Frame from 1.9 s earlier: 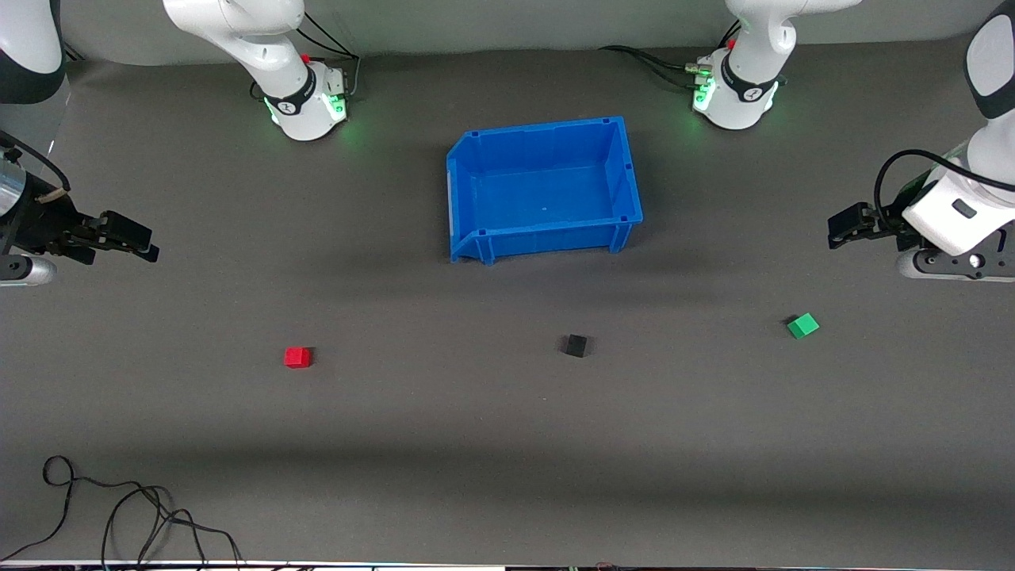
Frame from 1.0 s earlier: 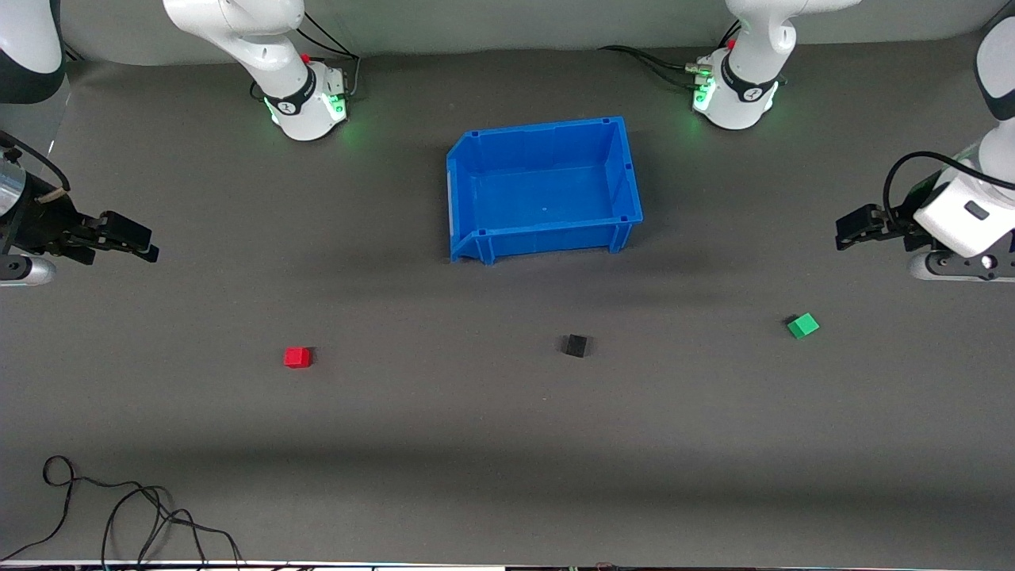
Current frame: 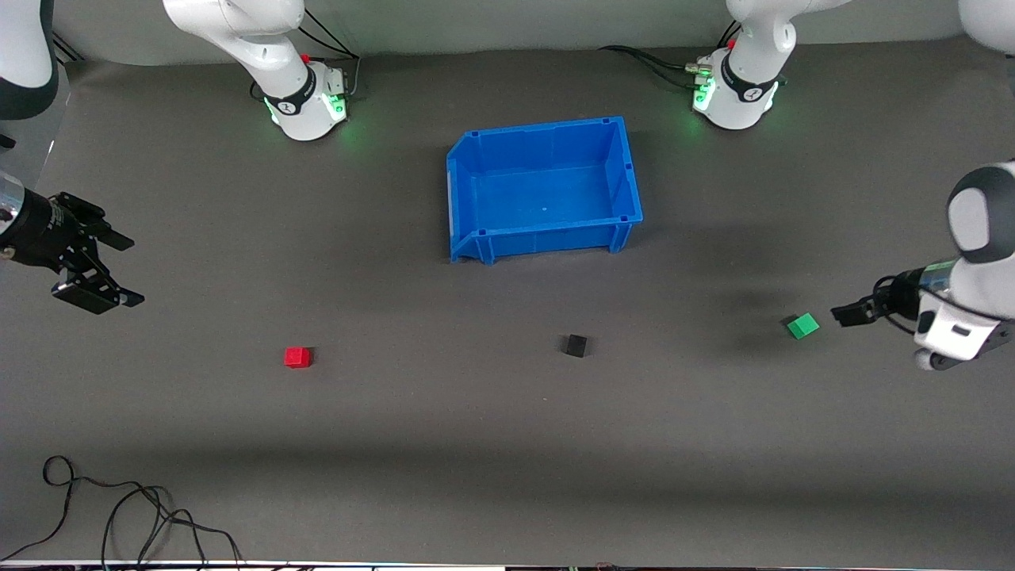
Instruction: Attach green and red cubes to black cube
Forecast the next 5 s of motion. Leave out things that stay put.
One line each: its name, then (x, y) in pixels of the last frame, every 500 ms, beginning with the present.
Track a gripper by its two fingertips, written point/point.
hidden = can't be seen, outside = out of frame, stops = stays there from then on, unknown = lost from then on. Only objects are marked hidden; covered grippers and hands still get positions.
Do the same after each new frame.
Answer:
red cube: (297, 357) (297, 357) (297, 357) (297, 357) (297, 357) (297, 357) (297, 364) (307, 366) (366, 359) (425, 353) (479, 345)
green cube: (802, 325) (802, 325) (802, 325) (802, 325) (801, 324) (800, 324) (784, 327) (735, 329) (683, 335) (632, 341) (597, 347)
robot's left gripper: (835, 314)/(879, 294) (806, 336)/(842, 311) (786, 345)/(816, 320) (789, 342)/(820, 319) (792, 339)/(817, 321) (796, 338)/(809, 328) (785, 339)/(796, 327) (727, 341)/(736, 326) (649, 345)/(654, 328) (599, 355)/(603, 337) (598, 360)/(601, 342)
robot's right gripper: (131, 250)/(140, 301) (169, 268)/(175, 321) (223, 308)/(227, 356) (267, 333)/(266, 377) (285, 343)/(283, 385) (291, 344)/(290, 384) (297, 355)/(297, 373) (304, 361)/(304, 378) (369, 361)/(369, 379) (429, 350)/(427, 368) (484, 339)/(481, 356)

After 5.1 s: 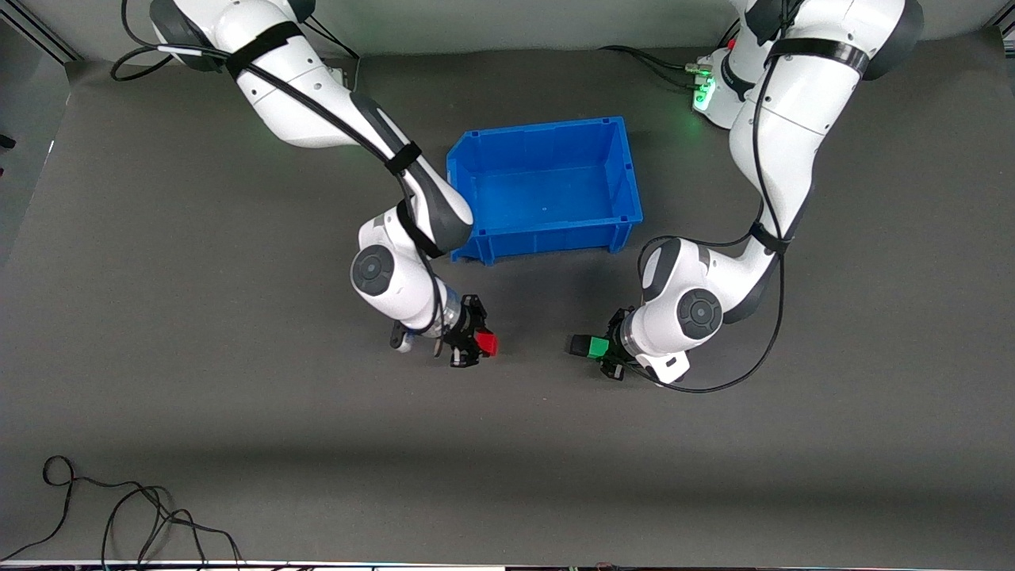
red cube: (485, 343) (517, 333) (538, 336) (550, 341) (558, 344) stops
robot's left gripper: (599, 360)/(602, 343) (597, 361)/(600, 344) (597, 363)/(599, 346) (596, 366)/(598, 349) (596, 366)/(599, 349) (599, 368)/(601, 350) (597, 367)/(599, 349) (598, 379)/(603, 339) (621, 382)/(631, 338) (703, 336)/(732, 293) (805, 265)/(858, 241)
robot's right gripper: (489, 337)/(486, 355) (519, 328)/(516, 345) (541, 331)/(536, 348) (551, 338)/(547, 354) (560, 340)/(555, 356) (565, 340)/(560, 356) (567, 328)/(557, 365) (542, 336)/(537, 376) (477, 329)/(484, 374) (392, 297)/(413, 342) (272, 258)/(311, 295)

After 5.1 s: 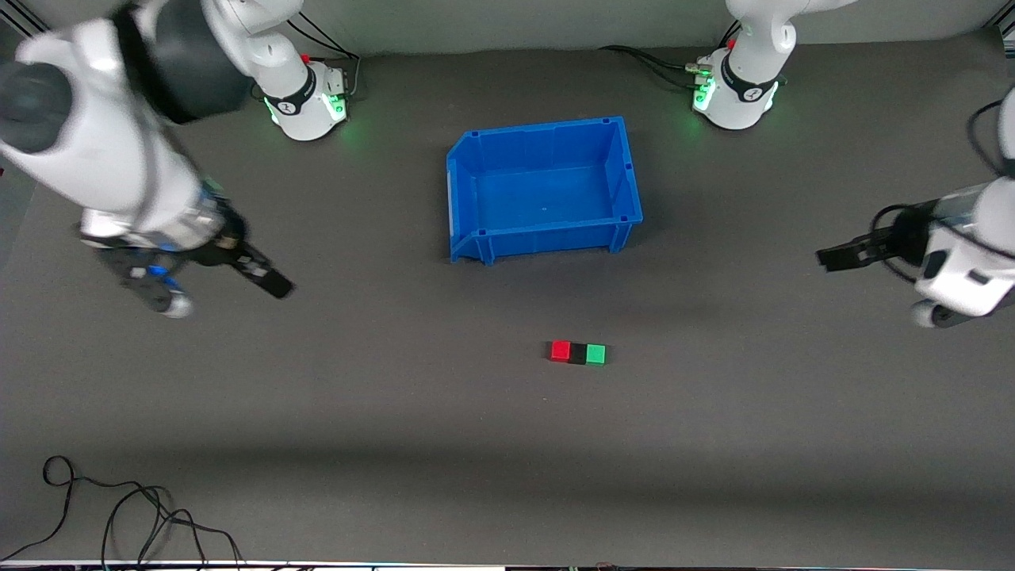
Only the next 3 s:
robot's left gripper: (820, 258)/(875, 238) (851, 247)/(913, 246) (838, 253)/(900, 253) (818, 237)/(880, 240) (828, 242)/(892, 246) (839, 243)/(902, 245) (844, 243)/(908, 245)
robot's right gripper: (248, 256)/(289, 291) (113, 250)/(169, 262) (77, 256)/(139, 255) stops

